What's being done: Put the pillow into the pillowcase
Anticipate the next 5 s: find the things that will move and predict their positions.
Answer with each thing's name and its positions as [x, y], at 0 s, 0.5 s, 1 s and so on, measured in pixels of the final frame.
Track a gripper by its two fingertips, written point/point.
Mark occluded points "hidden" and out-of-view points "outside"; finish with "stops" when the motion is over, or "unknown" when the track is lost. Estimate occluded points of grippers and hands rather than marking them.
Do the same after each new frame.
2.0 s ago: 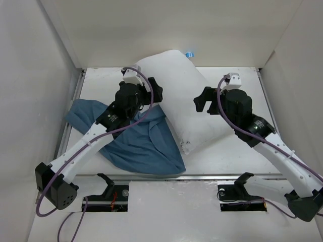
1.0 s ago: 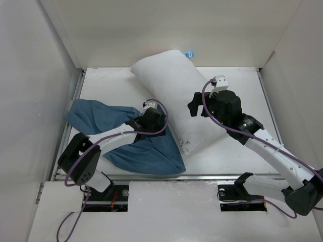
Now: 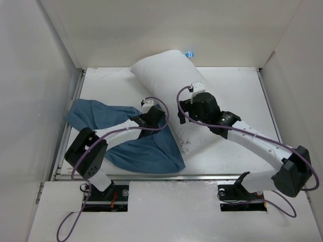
white pillow: [183, 98] [189, 100] [205, 108] [209, 111] [210, 112] [214, 114] [221, 118] [226, 120] [215, 123] [211, 124] [208, 125]
blue pillowcase: [131, 136] [129, 134] [126, 128] [123, 122] [123, 120] [124, 121] [126, 121] [126, 121] [121, 122] [119, 121] [117, 120]
robot's left gripper: [153, 129]/[154, 129] [144, 117]/[145, 117] [139, 118]/[140, 118] [127, 100]/[128, 99] [133, 96]/[133, 96] [152, 89]/[153, 89] [152, 93]/[152, 93] [150, 94]/[151, 94] [152, 90]/[153, 90] [154, 92]/[154, 92] [152, 101]/[153, 101]
robot's right gripper: [179, 114]/[195, 108] [200, 113]/[200, 113] [235, 120]/[239, 121] [192, 80]/[210, 81] [166, 89]/[179, 84] [180, 82]/[180, 82] [188, 86]/[188, 86] [194, 85]/[194, 85] [171, 96]/[171, 96] [159, 108]/[159, 108] [157, 105]/[157, 105]

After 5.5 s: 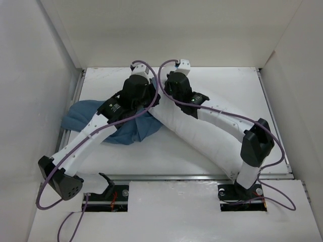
white pillow: [204, 125] [204, 128] [211, 131] [209, 127] [209, 127] [210, 127] [214, 130] [209, 142] [206, 143] [202, 140] [204, 134]
blue pillowcase: [115, 118] [116, 120] [122, 129] [121, 130] [121, 131] [121, 131] [122, 131] [120, 134] [120, 135] [119, 133] [121, 124]
robot's left gripper: [159, 96]/[160, 96] [161, 87]/[162, 87] [151, 99]/[152, 99] [142, 95]/[142, 94] [144, 94]/[145, 93] [145, 90]/[145, 90] [144, 85]/[145, 85] [151, 87]/[152, 87] [153, 86]/[153, 86] [166, 89]/[166, 89] [176, 94]/[177, 94]
robot's right gripper: [166, 82]/[166, 82] [151, 106]/[151, 106] [150, 118]/[164, 112] [169, 112]/[187, 110] [178, 88]/[194, 85] [161, 107]/[162, 106] [175, 100]/[175, 100] [156, 125]/[156, 125] [158, 126]/[158, 126] [147, 123]/[147, 123] [165, 87]/[165, 87]

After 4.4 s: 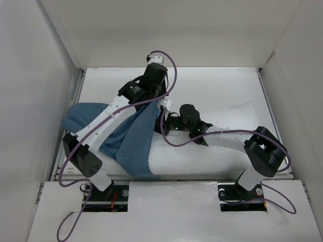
white pillow: [202, 141] [204, 135] [205, 129] [206, 127] [206, 127] [206, 127] [206, 127] [207, 129] [209, 131] [210, 131] [209, 128]
blue pillowcase: [119, 134] [120, 126] [122, 117] [122, 113] [122, 113] [122, 113] [122, 113] [124, 111] [126, 107] [131, 104] [131, 103]
robot's left gripper: [163, 90]/[164, 90] [173, 93]/[174, 93] [182, 82]/[190, 83] [142, 64]/[164, 61] [156, 85]/[173, 90] [156, 82]/[165, 85] [163, 89]/[164, 89] [168, 79]/[169, 79] [180, 88]/[181, 88] [186, 108]/[190, 110] [162, 114]/[183, 116]
robot's right gripper: [147, 127]/[147, 127] [166, 89]/[166, 89] [166, 94]/[168, 94] [178, 91]/[187, 90] [186, 91]/[198, 91] [176, 98]/[187, 92] [180, 96]/[180, 96] [177, 101]/[177, 101] [177, 100]/[177, 100] [188, 92]/[188, 92] [192, 90]/[203, 90]

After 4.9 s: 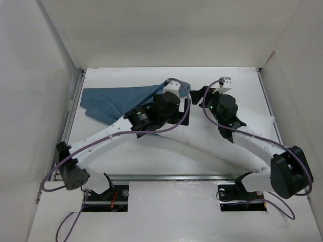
white pillow: [209, 128] [209, 128] [209, 128] [207, 125] [203, 121] [201, 121] [201, 123] [201, 124] [201, 124] [202, 126] [203, 128]
blue pillowcase: [131, 103] [131, 103] [131, 103] [131, 102] [130, 100] [129, 101] [132, 107] [135, 110] [135, 110] [137, 110] [148, 107]
robot's left gripper: [169, 112]/[189, 116] [139, 134]/[158, 131] [137, 132]/[148, 129] [154, 126]/[154, 126] [180, 127]/[181, 127] [177, 141]/[185, 142] [162, 128]/[182, 131] [152, 105]/[173, 105] [151, 97]/[163, 97] [170, 96]/[171, 97] [200, 109]/[200, 109]
robot's right gripper: [190, 91]/[201, 91] [170, 122]/[183, 112] [163, 128]/[175, 115] [163, 110]/[163, 110] [170, 91]/[170, 91] [162, 97]/[168, 97] [169, 99]/[183, 99] [186, 103]/[202, 99] [182, 111]/[196, 106] [185, 108]/[185, 108] [189, 109]/[189, 109]

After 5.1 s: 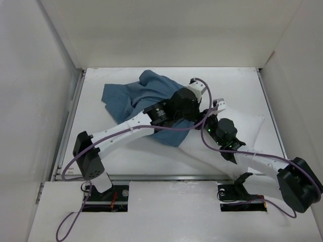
white pillow: [203, 128] [202, 129] [202, 128] [201, 128] [183, 130] [145, 136] [144, 136] [145, 133] [145, 131] [144, 130] [159, 116]
blue pillowcase: [151, 106] [152, 112] [152, 111] [151, 110] [149, 90] [164, 82] [166, 86] [163, 85] [159, 83] [157, 82] [197, 96]
robot's left gripper: [199, 112]/[200, 113] [185, 129]/[202, 137] [167, 107]/[188, 110] [155, 120]/[173, 120] [156, 96]/[172, 96] [143, 91]/[162, 91] [166, 116]/[185, 122] [170, 120]/[172, 121] [170, 114]/[171, 115] [169, 113]/[170, 113] [171, 101]/[172, 101]
robot's right gripper: [190, 110]/[190, 110] [190, 103]/[201, 102] [200, 88]/[217, 90] [196, 99]/[210, 99] [178, 105]/[191, 102] [174, 119]/[188, 115] [204, 114]/[220, 116] [199, 122]/[215, 123] [187, 113]/[201, 111] [186, 98]/[186, 98] [182, 114]/[182, 114]

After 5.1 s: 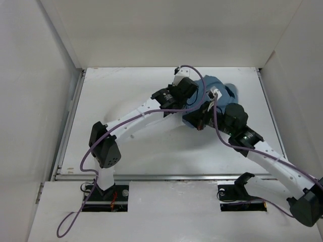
white pillow: [164, 112] [168, 104] [169, 103] [169, 103] [170, 102] [178, 92] [195, 77] [198, 84] [201, 87] [202, 94] [180, 87]
blue pillowcase: [209, 100] [224, 111] [227, 113] [229, 115] [229, 116] [230, 119] [236, 124] [241, 128] [243, 131] [245, 137] [223, 131]
robot's left gripper: [177, 99]/[178, 99] [177, 109]/[182, 109] [153, 107]/[173, 107] [120, 118]/[138, 109] [105, 129]/[121, 116] [112, 124]/[128, 112] [148, 128]/[161, 119] [186, 123]/[198, 116] [198, 123]/[207, 114] [207, 121]/[208, 121] [170, 103]/[170, 103]
robot's right gripper: [182, 117]/[182, 117] [177, 131]/[181, 130] [191, 125]/[203, 122] [152, 118]/[165, 105] [140, 109]/[142, 106] [171, 77]/[171, 77] [196, 60]/[196, 60] [202, 66]/[202, 66] [203, 66]/[203, 66] [207, 75]/[207, 75] [204, 86]/[204, 86]

